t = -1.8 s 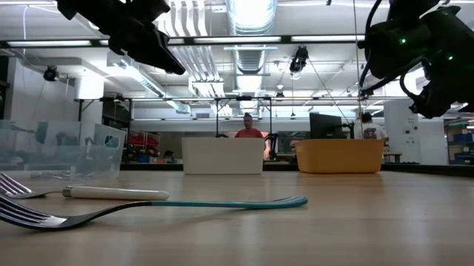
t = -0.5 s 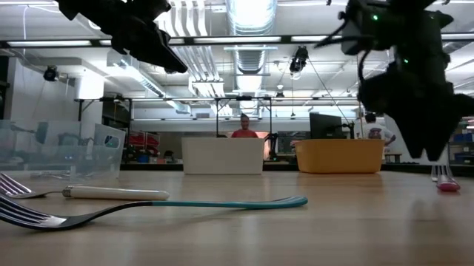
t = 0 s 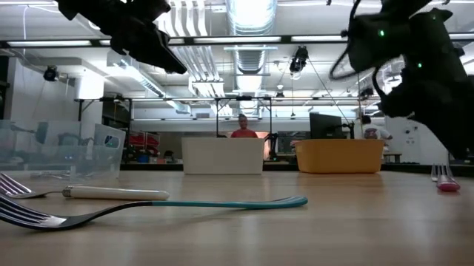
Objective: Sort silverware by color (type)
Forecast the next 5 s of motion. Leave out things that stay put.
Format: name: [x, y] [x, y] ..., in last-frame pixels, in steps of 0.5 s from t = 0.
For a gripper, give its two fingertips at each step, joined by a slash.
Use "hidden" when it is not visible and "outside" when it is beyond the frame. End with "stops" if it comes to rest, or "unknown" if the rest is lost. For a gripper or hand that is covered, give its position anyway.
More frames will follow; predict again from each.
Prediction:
red-handled fork: [445, 180] [445, 180] [412, 180] [407, 179] [406, 179] [404, 178] [358, 154] [294, 103] [301, 111] [316, 116] [321, 119]
robot's left gripper: [184, 72]/[183, 72] [184, 73]/[182, 73] [185, 70]/[185, 71] [186, 70]/[185, 71] [186, 70]/[185, 71] [187, 68]/[186, 68] [190, 63]/[189, 63] [196, 59]/[195, 60] [187, 76]/[188, 77] [182, 82]/[182, 84] [184, 61]/[185, 63]
robot's right gripper: [469, 155]/outside outside [380, 159]/[381, 158] [383, 140]/[388, 140] [390, 182]/[402, 182] [393, 193]/[396, 192] [350, 159]/[352, 159] [290, 104]/[291, 105] [296, 111]/[295, 111] [316, 118]/[315, 118] [322, 120]/[321, 120]

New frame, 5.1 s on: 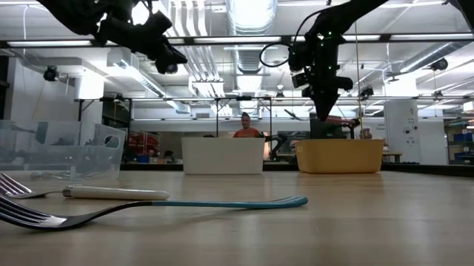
red-handled fork: [322, 120] [333, 132] hidden hidden hidden hidden hidden hidden hidden hidden hidden
robot's left gripper: [185, 59]/[186, 61] [187, 62]/[188, 65] [184, 66]/[185, 68] [183, 65]/[184, 67] [183, 65]/[185, 67] [184, 65]/[185, 66] [204, 74]/[205, 74] [201, 57]/[200, 54] [113, 41]/[112, 35] outside outside
robot's right gripper: [322, 121]/[321, 121] [332, 132]/[331, 132] [333, 140]/[331, 140] [341, 150]/[338, 150] [337, 142]/[334, 142] [332, 117]/[333, 117] [301, 107]/[301, 107] [283, 104]/[284, 104] [294, 102]/[294, 102] [273, 97]/[273, 97] [278, 104]/[278, 104]

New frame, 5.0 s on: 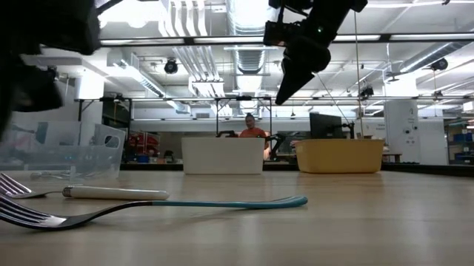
white-handled fork: [83, 191] [83, 191] [83, 191] [81, 192] [82, 192] [91, 191] [93, 191] [93, 191] [98, 192] [105, 192] [110, 193]
robot's left gripper: outside [96, 145]/[89, 144] [108, 168]/[93, 173] [97, 196]/[79, 203] [95, 201]/[92, 202] [104, 128]/[103, 128] [65, 146]/[53, 145] [76, 173]/[43, 178] [67, 203]/[38, 211] [69, 163]/[69, 163] [81, 140]/[74, 140]
robot's right gripper: [278, 104]/[278, 104] [279, 104]/[279, 104] [279, 104]/[279, 104] [283, 109]/[283, 109] [290, 127]/[290, 127] [288, 126]/[288, 127] [287, 124]/[287, 125] [286, 123]/[286, 125] [282, 123]/[282, 124] [285, 119]/[285, 121] [286, 109]/[286, 119]

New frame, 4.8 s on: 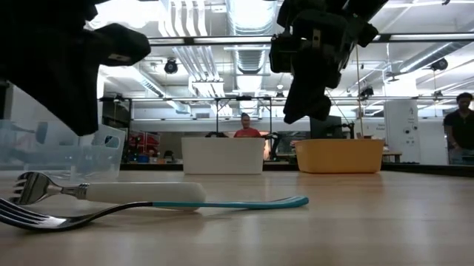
white-handled fork: [110, 193] [110, 193] [110, 193] [127, 157] [162, 106] [192, 66] [210, 42] [221, 34] [221, 52] [221, 71] [226, 72]
robot's left gripper: [88, 131]/[88, 131] [78, 166]/[50, 171] [59, 203]/[30, 211] [81, 178]/[81, 178] [133, 116]/[133, 116] [177, 58]/[177, 58] [194, 35]/[194, 35] [203, 33]/[203, 33] [213, 33]/[208, 42] [201, 31]/[196, 42] [177, 38]/[179, 43]
robot's right gripper: [287, 112]/[287, 118] [285, 110]/[285, 122] [282, 112]/[283, 124] [279, 112]/[282, 124] [263, 87]/[264, 104] [233, 31]/[224, 62] [220, 1]/[209, 34] [212, 15]/[210, 21] [206, 34]/[205, 38] [207, 53]/[206, 55] [222, 70]/[223, 71]

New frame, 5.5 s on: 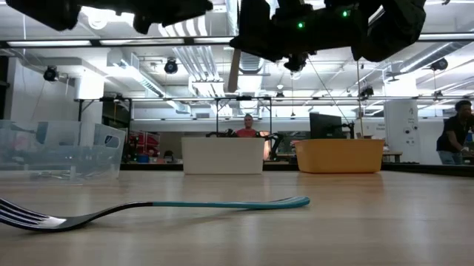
white-handled fork: [237, 47] [241, 43] [244, 44] [240, 43] [241, 44] [241, 44] [243, 45] [234, 47] [219, 49] [221, 55] [222, 55]
robot's left gripper: [205, 12]/[210, 8] [232, 8]/[238, 3] [238, 19]/[251, 11] [244, 17]/[256, 10] [245, 18]/[255, 12] [248, 18]/[253, 15] [250, 19]/[250, 19] [237, 27]/[237, 27] [224, 2]/[224, 2] [231, 15]/[231, 15] [230, 20]/[230, 20]
robot's right gripper: [232, 45]/[233, 46] [236, 38]/[237, 39] [238, 42]/[240, 42] [235, 41]/[236, 42] [235, 42]/[236, 42] [235, 43]/[236, 43] [233, 42]/[238, 44] [240, 50]/[247, 54] [247, 48]/[247, 59] [216, 53]/[215, 67] [207, 59]/[207, 60]

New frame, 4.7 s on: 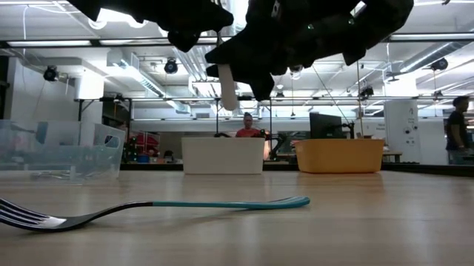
white-handled fork: [222, 57] [221, 53] [229, 41] [248, 39] [258, 38] [260, 39] [261, 40] [261, 41] [261, 43] [261, 44] [255, 42]
robot's left gripper: [231, 18]/[231, 18] [231, 17]/[231, 17] [228, 16]/[229, 11] [231, 13]/[234, 7] [250, 16]/[257, 11] [260, 22]/[267, 17] [260, 21]/[267, 16] [261, 24]/[267, 20] [265, 29]/[270, 25] [267, 27]/[267, 27] [256, 26]/[256, 26]
robot's right gripper: [208, 59]/[208, 70] [207, 56]/[208, 57] [216, 42]/[217, 44] [245, 39]/[246, 40] [248, 43]/[249, 44] [251, 46]/[252, 47] [251, 47]/[252, 48] [251, 48]/[253, 48] [251, 50]/[253, 51] [251, 50]/[254, 51] [250, 49]/[258, 51]

